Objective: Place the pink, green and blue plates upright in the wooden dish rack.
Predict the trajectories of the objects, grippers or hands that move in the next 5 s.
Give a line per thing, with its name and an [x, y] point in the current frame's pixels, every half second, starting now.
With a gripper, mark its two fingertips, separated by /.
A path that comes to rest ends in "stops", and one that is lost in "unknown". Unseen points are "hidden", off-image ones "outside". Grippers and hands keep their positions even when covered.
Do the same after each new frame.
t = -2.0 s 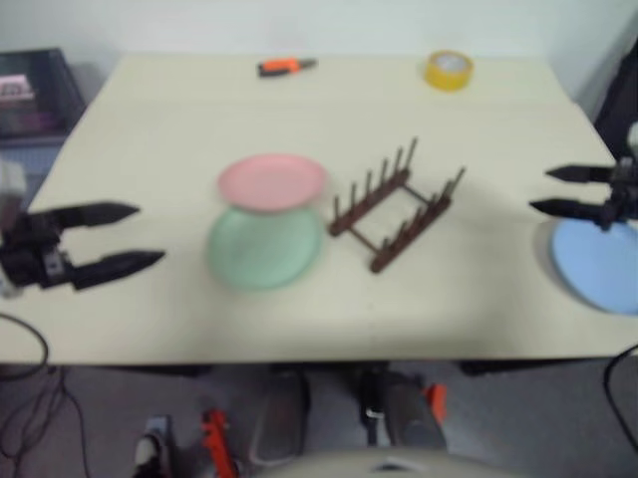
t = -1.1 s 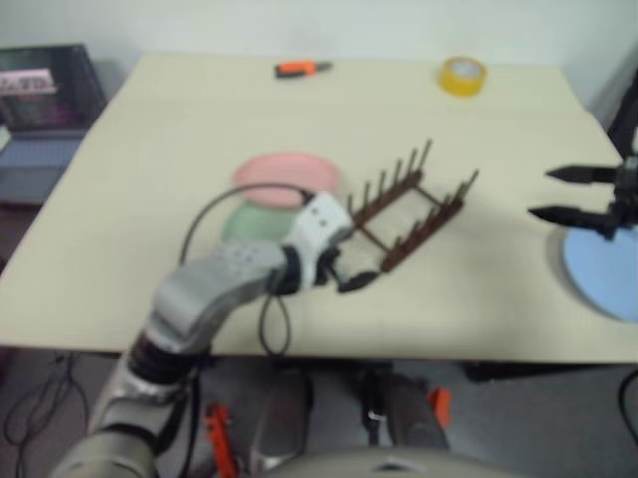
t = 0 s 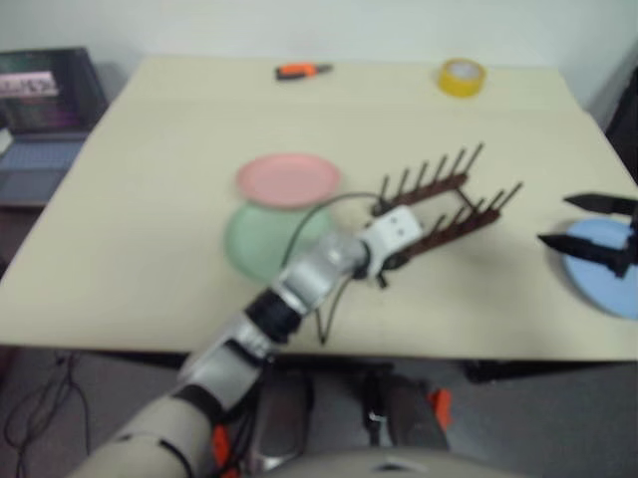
wooden dish rack: [443, 212] [460, 222] [465, 221] [462, 221] [462, 221] [451, 218] [445, 196] [434, 179] [430, 175] [427, 171] [432, 171]
pink plate: [288, 181] [289, 180] [289, 180] [287, 181] [287, 181] [286, 183] [282, 178] [276, 180] [272, 180] [267, 180] [273, 179]
green plate: [280, 240] [280, 240] [280, 240] [280, 240] [280, 240] [280, 239] [277, 234] [271, 238] [266, 238] stops
blue plate: [619, 269] [625, 272] [624, 272] [620, 270] [620, 270] [605, 263] [600, 252] [600, 254] [592, 253] [585, 253] [594, 254]
left gripper: [397, 243]/[410, 256] [401, 244]/[404, 257] [407, 244]/[409, 258] [387, 207]/[389, 237] [411, 239]/[417, 272] [413, 250]/[422, 265] [400, 220]/[408, 230] [397, 203]/[404, 213] [370, 160]/[390, 187] [334, 120]/[365, 161] [198, 138]/[223, 139]
right gripper: [562, 199]/[537, 236] [581, 209]/[550, 246] [582, 212]/[550, 250] [561, 245]/[538, 275] [526, 273]/[486, 280] [491, 249]/[476, 253] [483, 224]/[476, 230] [469, 206]/[461, 212] [465, 183]/[446, 197] [460, 159]/[430, 181] [436, 121]/[399, 158]

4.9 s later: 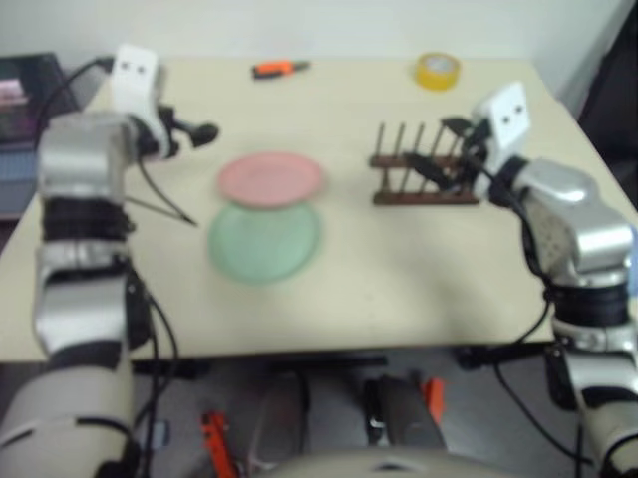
pink plate: [271, 180] [277, 176] [276, 177] [277, 175] [275, 163] [279, 148] [302, 134] [305, 131] [305, 139] [331, 74] [400, 79]
left gripper: [192, 128]/[219, 131] [218, 169]/[238, 165] [236, 180]/[250, 175] [246, 180]/[257, 175] [236, 148]/[244, 142] [235, 114]/[242, 107] [261, 89]/[269, 82] [262, 89]/[269, 82] [261, 82]/[285, 88] [150, 58]/[181, 94] [202, 106]/[227, 144]
right gripper: [441, 121]/[403, 156] [422, 125]/[388, 164] [424, 128]/[390, 167] [419, 128]/[385, 169] [389, 119]/[358, 166] [339, 142]/[319, 196] [316, 171]/[306, 222] [308, 187]/[304, 201] [306, 190]/[304, 195] [330, 121]/[325, 126] [404, 101]/[402, 107]

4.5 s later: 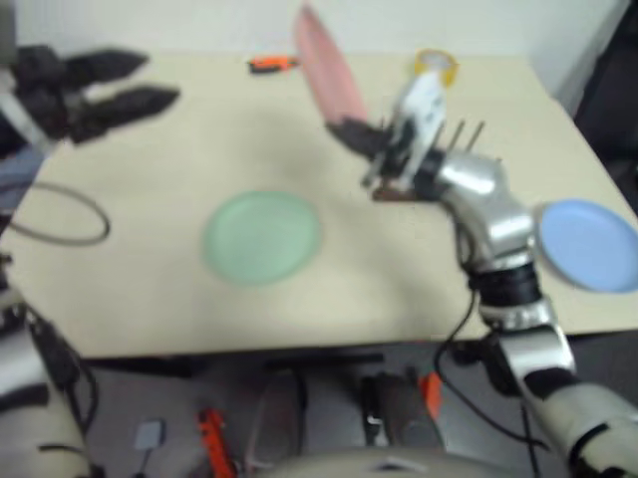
pink plate: [331, 74] [400, 79] [468, 85] [507, 95] [502, 122] [498, 128] [498, 129] [499, 131] [493, 130] stops
green plate: [261, 237] [262, 237] [263, 236] [263, 236] [263, 236] [259, 236] [265, 232] [274, 227] [287, 195] [290, 172] [289, 155]
left gripper: [150, 58]/[181, 94] [202, 106]/[227, 144] [255, 155]/[273, 195] [286, 183]/[301, 224] [283, 181]/[299, 221] [236, 174]/[255, 210] [227, 186]/[242, 206] [230, 203]/[239, 206] [236, 180]/[242, 173] [238, 149]/[245, 142] [236, 131]/[243, 124]
right gripper: [330, 121]/[325, 126] [404, 101]/[402, 107] [477, 81]/[478, 87] [519, 76]/[522, 82] [520, 77]/[525, 81] [565, 52]/[540, 67] [486, 97]/[461, 126] [373, 162]/[358, 204] [307, 190]/[300, 237] [299, 193]/[297, 230] [296, 205]/[296, 217]

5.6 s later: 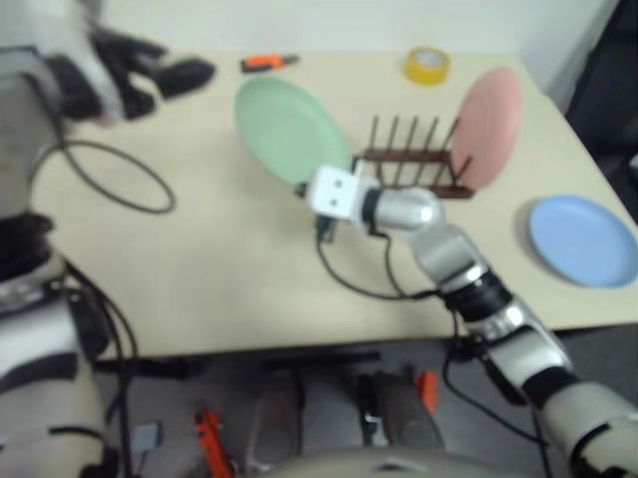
green plate: [293, 136] [411, 66] [462, 62] [457, 89] [454, 99] [450, 127] [451, 128] [451, 128] [451, 128] [445, 126] [445, 126]
blue plate: [582, 241] [587, 243] [587, 243] [589, 243] [589, 243] [589, 243] [593, 245] [593, 244] [612, 244] hidden [501, 0]
left gripper: [169, 51]/[216, 69] [233, 146]/[262, 180] [273, 191]/[292, 232] [271, 196]/[290, 237] [270, 196]/[289, 238] [271, 198]/[289, 240] [332, 204]/[348, 248] [403, 207]/[416, 252] [398, 204]/[412, 249] [376, 178]/[392, 222] [303, 125]/[334, 157]
right gripper: [296, 187]/[295, 193] [416, 68]/[417, 75] [464, 54]/[467, 60] [460, 80]/[463, 86] [457, 93]/[461, 98] [488, 66]/[472, 70] [536, 143]/[510, 159] [561, 256]/[540, 278] [561, 253]/[558, 262] outside outside

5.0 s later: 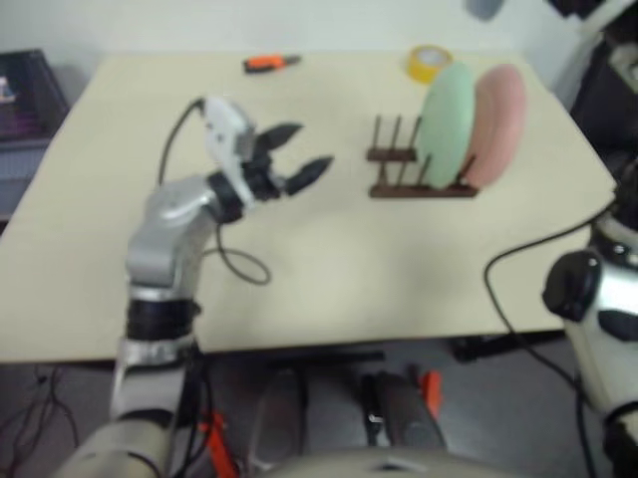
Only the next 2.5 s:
blue plate: [501, 0] [450, 30] [426, 68] [408, 103] [406, 116] [398, 124]
left gripper: [303, 125]/[334, 157] [290, 136]/[324, 165] [291, 148]/[325, 178] [290, 157]/[324, 189] [255, 151]/[287, 188] [195, 141]/[226, 185]
right gripper: outside outside outside [408, 90]/[411, 95] [461, 105]/[451, 124] [511, 151]/[495, 182]

